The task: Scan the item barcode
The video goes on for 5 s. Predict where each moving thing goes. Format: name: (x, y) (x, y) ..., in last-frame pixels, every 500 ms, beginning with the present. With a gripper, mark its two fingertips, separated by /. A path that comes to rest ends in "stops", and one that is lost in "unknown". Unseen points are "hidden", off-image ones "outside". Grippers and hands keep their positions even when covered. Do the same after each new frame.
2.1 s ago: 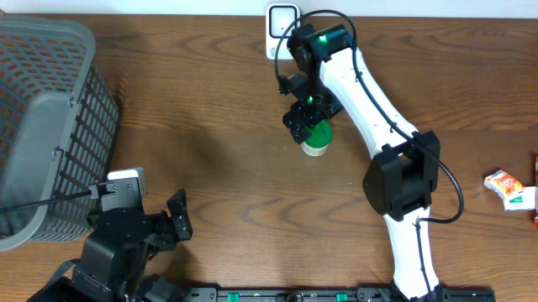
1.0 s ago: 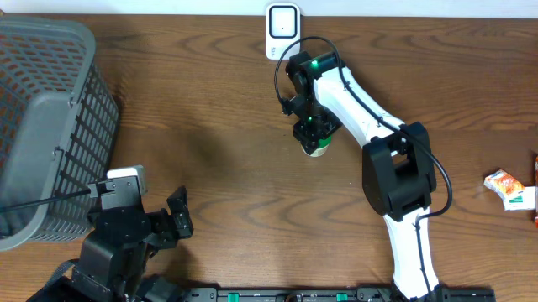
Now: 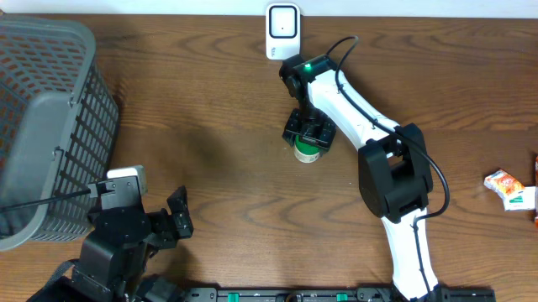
white jar with green lid: (308, 145) (308, 145) (308, 145) (308, 145) (308, 146) (308, 147) (307, 149) (304, 149) (303, 150) (299, 150) (295, 150)
robot's right gripper: (296, 146)/(320, 154) (291, 149)/(327, 157) (287, 146)/(325, 140) (289, 158)/(322, 149) (294, 154)/(318, 147) (293, 155)/(322, 150) (294, 157)/(319, 156) (286, 153)/(322, 155) (285, 154)/(320, 160) (276, 151)/(313, 160) (283, 153)/(307, 158)

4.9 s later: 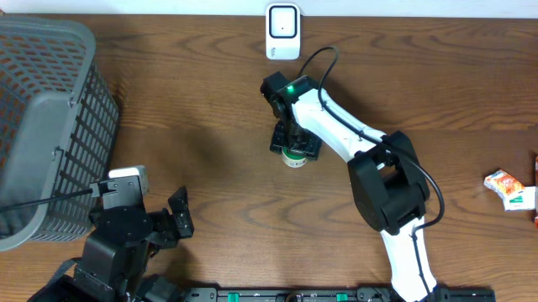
white jar with green lid: (295, 149) (295, 151) (296, 155) (297, 147) (314, 135) (320, 128) (319, 126) (300, 68) (290, 31) (287, 29) (285, 23)
robot's right gripper: (283, 153)/(307, 158) (283, 155)/(306, 161) (284, 159)/(308, 165) (284, 153)/(309, 158) (298, 135)/(322, 144) (302, 126)/(324, 140) (300, 124)/(321, 138) (281, 67)/(304, 68) (273, 27)/(296, 23) (273, 32)/(296, 28) (271, 15)/(294, 10)

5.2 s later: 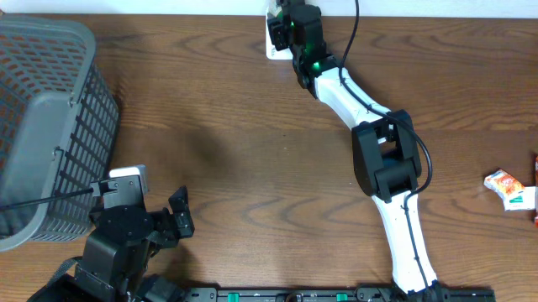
white jar with green lid: (284, 19) (282, 17) (278, 16) (273, 23) hidden hidden (483, 109) (493, 125) (507, 146) (515, 157) (516, 156)
robot's right gripper: (271, 14)/(294, 6) (269, 19)/(290, 11) (264, 16)/(286, 8) (261, 25)/(283, 15) (286, 39)/(310, 26) (357, 81)/(383, 70) (457, 100)/(486, 101) (517, 143)/outside (510, 141)/(534, 157) (504, 141)/(533, 160) (504, 134)/outside

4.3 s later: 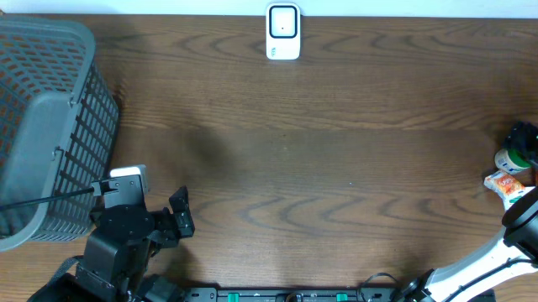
robot's left gripper: (131, 197)/(183, 190) (131, 197)/(183, 190) (134, 189)/(185, 182) (67, 104)/(131, 87) (33, 84)/(112, 67) outside/(43, 128) outside/(29, 206) outside/(60, 225) outside/(78, 226) outside/(81, 234) outside/(78, 233)
robot's right gripper: (505, 141)/(533, 159) (500, 138)/(534, 160) outside outside outside (514, 4)/outside (527, 106)/outside (526, 192)/outside (519, 258)/outside (452, 186)/(527, 179) (422, 154)/(473, 154)

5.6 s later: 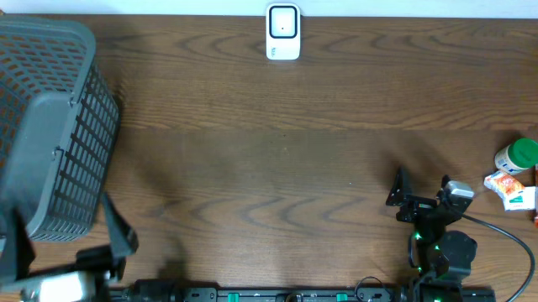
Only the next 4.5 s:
robot's left gripper: (25, 200)/(106, 187) (81, 162)/(141, 154) (111, 161)/(161, 155) (120, 168)/(167, 162) (128, 177)/(172, 172) stops

